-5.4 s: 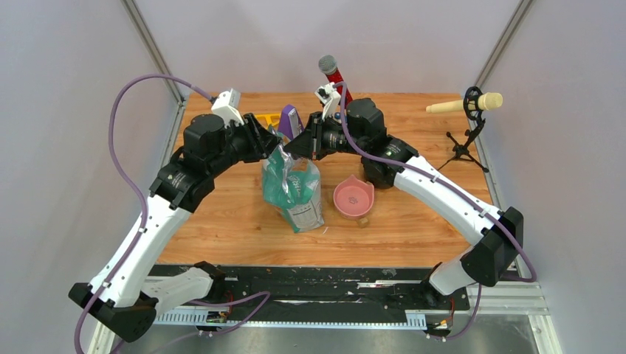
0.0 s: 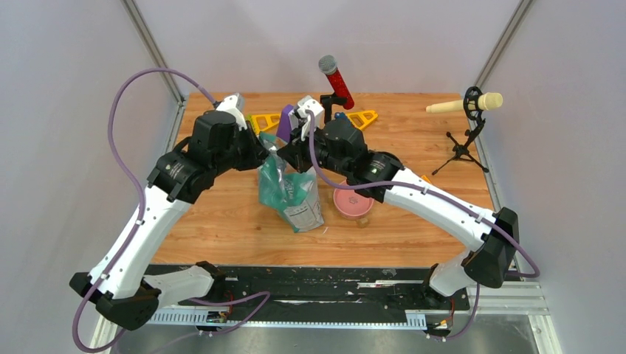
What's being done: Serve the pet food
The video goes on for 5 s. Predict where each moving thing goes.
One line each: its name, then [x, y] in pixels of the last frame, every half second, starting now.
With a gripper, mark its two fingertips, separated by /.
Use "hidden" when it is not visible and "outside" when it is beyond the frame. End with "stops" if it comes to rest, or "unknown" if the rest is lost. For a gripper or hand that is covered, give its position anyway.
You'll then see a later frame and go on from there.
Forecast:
robot's left gripper: [268, 153]/[268, 153] [256, 151]/[274, 146] [261, 145]/[276, 141] [264, 139]/[273, 135] [264, 131]/[268, 129] [263, 127]/[263, 127] [262, 129]/[262, 129] [266, 131]/[266, 131] [268, 132]/[268, 132] [269, 133]/[269, 133] [266, 137]/[266, 137]
robot's right gripper: [279, 151]/[280, 150] [279, 148]/[280, 147] [280, 147]/[281, 146] [280, 147]/[281, 146] [278, 146]/[279, 145] [275, 146]/[278, 143] [266, 138]/[273, 133] [271, 132]/[279, 129] [271, 137]/[276, 134] [275, 135]/[277, 133] [274, 128]/[275, 127]

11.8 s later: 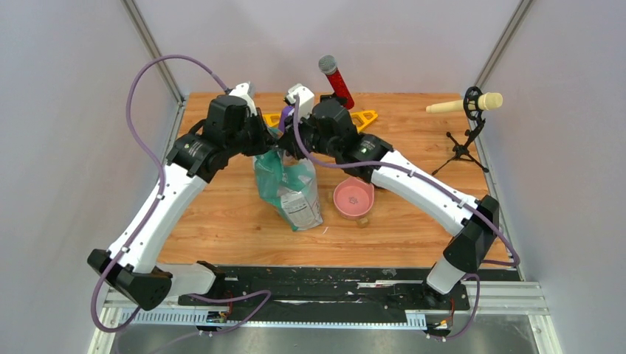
robot's left gripper: [274, 142]/[274, 142] [261, 158]/[261, 158] [290, 140]/[290, 140] [294, 139]/[294, 139] [293, 140]/[293, 140] [286, 142]/[286, 142] [282, 154]/[282, 154] [276, 153]/[278, 153] [255, 130]/[272, 129] [263, 120]/[280, 117] [261, 127]/[276, 125]
robot's right gripper: [281, 140]/[282, 139] [292, 104]/[294, 104] [288, 137]/[300, 128] [295, 145]/[304, 140] [297, 147]/[297, 147] [293, 143]/[294, 142] [303, 119]/[304, 118] [285, 134]/[296, 125] [284, 135]/[295, 127] [283, 127]/[295, 121] [280, 131]/[291, 125]

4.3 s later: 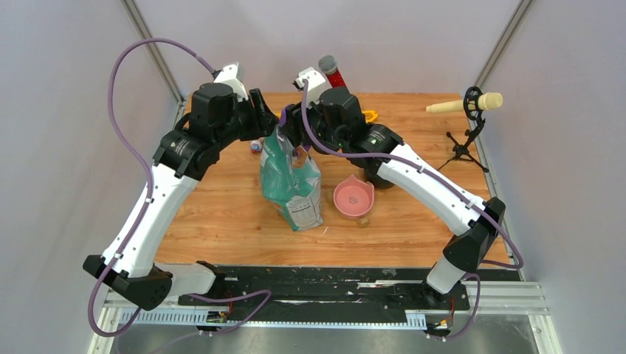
robot's left gripper: [262, 122]/[278, 119] [260, 127]/[276, 124] [270, 128]/[282, 126] [268, 132]/[279, 130] [281, 130]/[281, 130] [277, 137]/[277, 137] [277, 138]/[277, 138] [278, 139]/[278, 139] [252, 148]/[252, 148] [252, 138]/[268, 135] [249, 128]/[278, 126]
robot's right gripper: [283, 128]/[295, 121] [280, 128]/[291, 122] [282, 138]/[293, 132] [284, 141]/[294, 136] [287, 136]/[298, 132] [281, 135]/[291, 131] [273, 132]/[283, 128] [268, 129]/[270, 128] [273, 119]/[274, 118] [271, 125]/[271, 125] [269, 129]/[270, 128]

